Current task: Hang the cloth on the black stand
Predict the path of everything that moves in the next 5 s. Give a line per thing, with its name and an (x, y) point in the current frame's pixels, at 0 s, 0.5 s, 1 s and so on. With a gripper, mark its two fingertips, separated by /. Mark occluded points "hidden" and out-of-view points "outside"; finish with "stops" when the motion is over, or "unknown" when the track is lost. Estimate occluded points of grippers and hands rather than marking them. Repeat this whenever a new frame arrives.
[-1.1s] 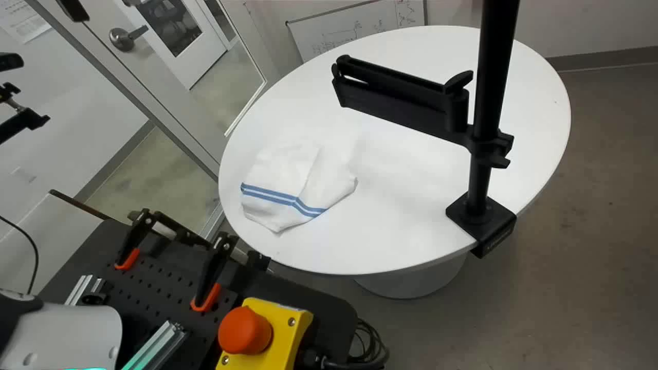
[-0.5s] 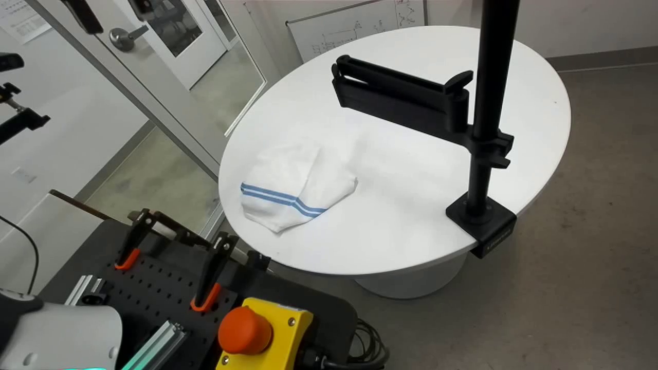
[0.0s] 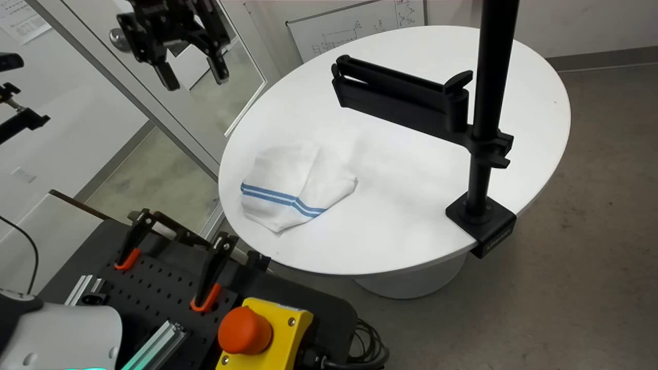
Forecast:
white cloth with blue stripes: (297, 186) (297, 186) (297, 186) (297, 186) (297, 186) (300, 188) (304, 182) (309, 176) (304, 158) (289, 118) (284, 66)
gripper: (224, 83)/(179, 90) (271, 137)/(232, 141) (290, 172)/(254, 174) (303, 184)/(269, 188) (310, 192)/(277, 197) (306, 198)/(288, 200) (297, 198)/(295, 198) (300, 192)/(298, 192) (295, 151)/(292, 151) (272, 115)/(269, 115) (246, 56)/(243, 56)

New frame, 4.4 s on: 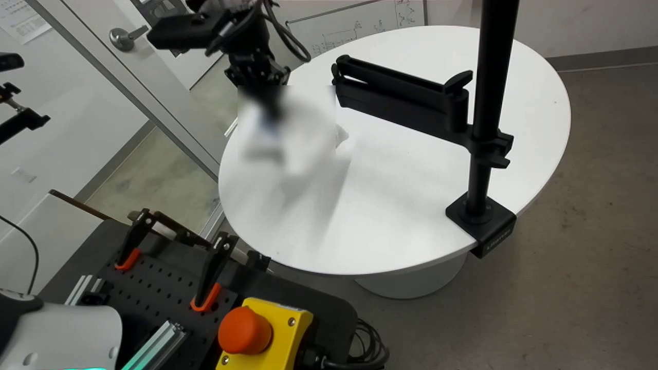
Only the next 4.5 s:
white cloth with blue stripes: (290, 128) (285, 76) (280, 24) (308, 3) (350, 10) (371, 37) (376, 69) (376, 95) (381, 105) (381, 107)
gripper: (277, 123)/(275, 123) (251, 73)/(248, 72) outside outside outside outside (352, 48)/(347, 48) (356, 70)/(328, 65) (358, 76)/(314, 67) (346, 81)/(302, 72)

